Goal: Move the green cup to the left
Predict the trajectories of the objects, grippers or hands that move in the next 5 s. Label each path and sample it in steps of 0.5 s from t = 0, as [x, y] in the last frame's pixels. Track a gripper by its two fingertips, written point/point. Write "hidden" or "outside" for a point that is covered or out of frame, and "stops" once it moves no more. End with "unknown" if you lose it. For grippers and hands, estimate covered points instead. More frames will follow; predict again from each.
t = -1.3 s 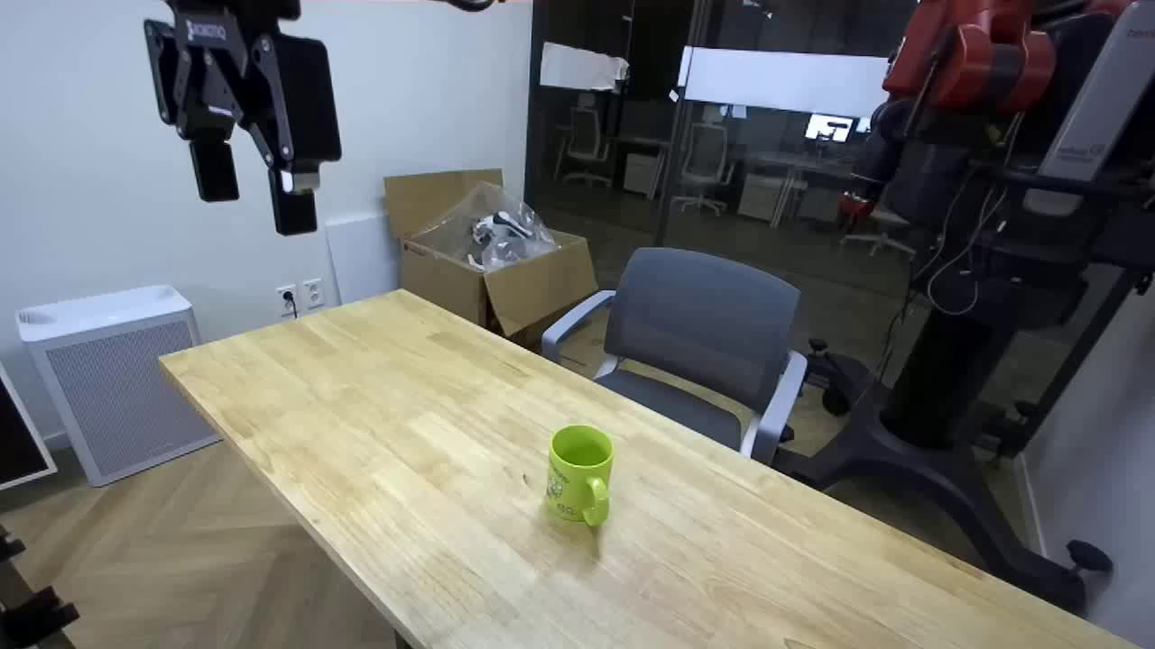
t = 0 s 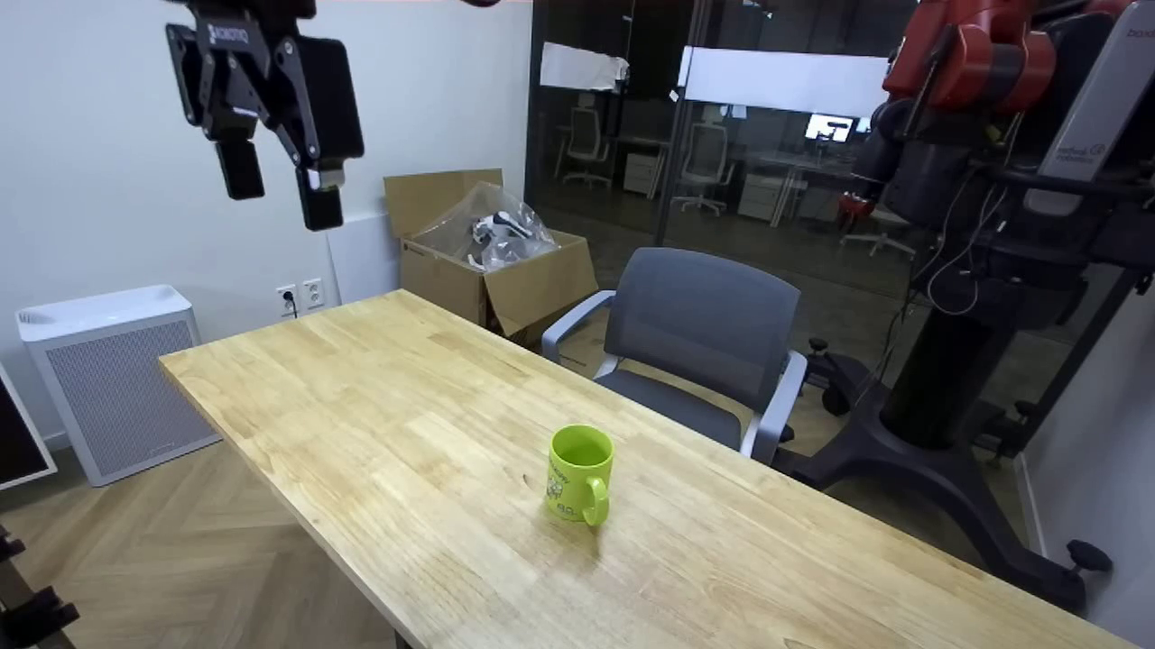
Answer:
gripper: [328, 223]/[256, 196] [479, 298]/[400, 280] [542, 359]/[458, 347] [557, 362]/[477, 348] [585, 404]/[510, 392] [583, 419]/[511, 407] [572, 430]/[504, 422] [581, 453]/[515, 450] [577, 468]/[529, 466] [562, 467]/[548, 466] [559, 463]/[552, 462]

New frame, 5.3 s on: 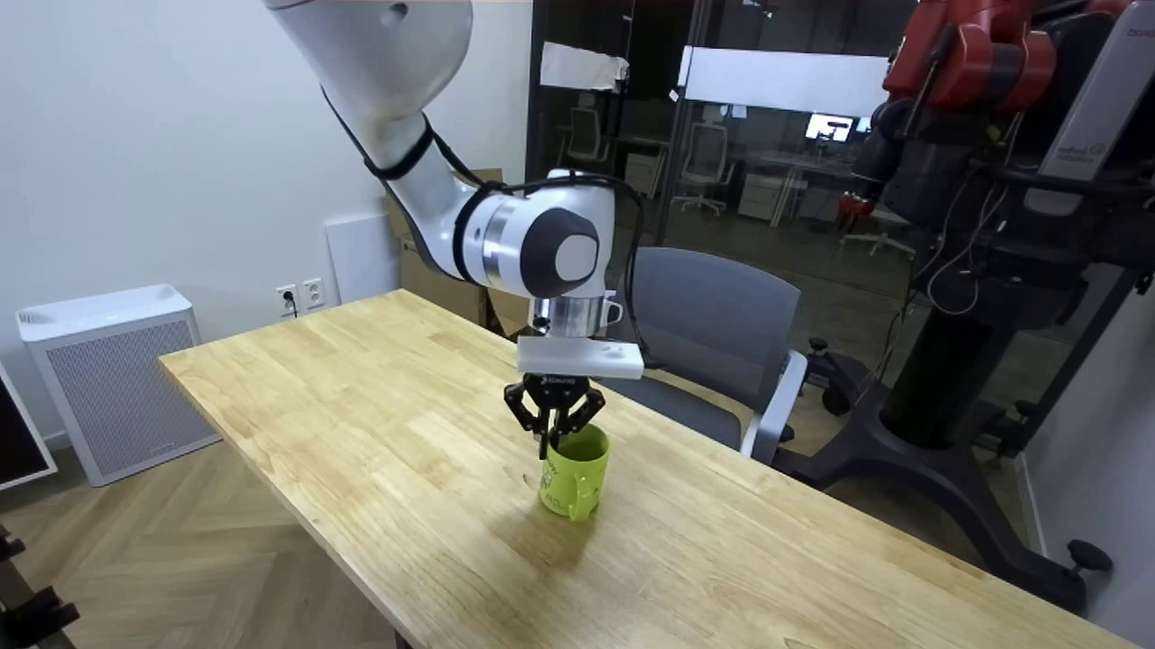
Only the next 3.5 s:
green cup: [574, 472] [542, 427] [527, 398] [518, 412] [515, 418] stops
gripper: [551, 456]/[545, 456] [520, 415]/[513, 415] [505, 388]/[498, 388] [497, 398]/[491, 398] [494, 408]/[488, 408] [495, 405]/[489, 405] [512, 396]/[479, 396] [521, 381]/[464, 380]

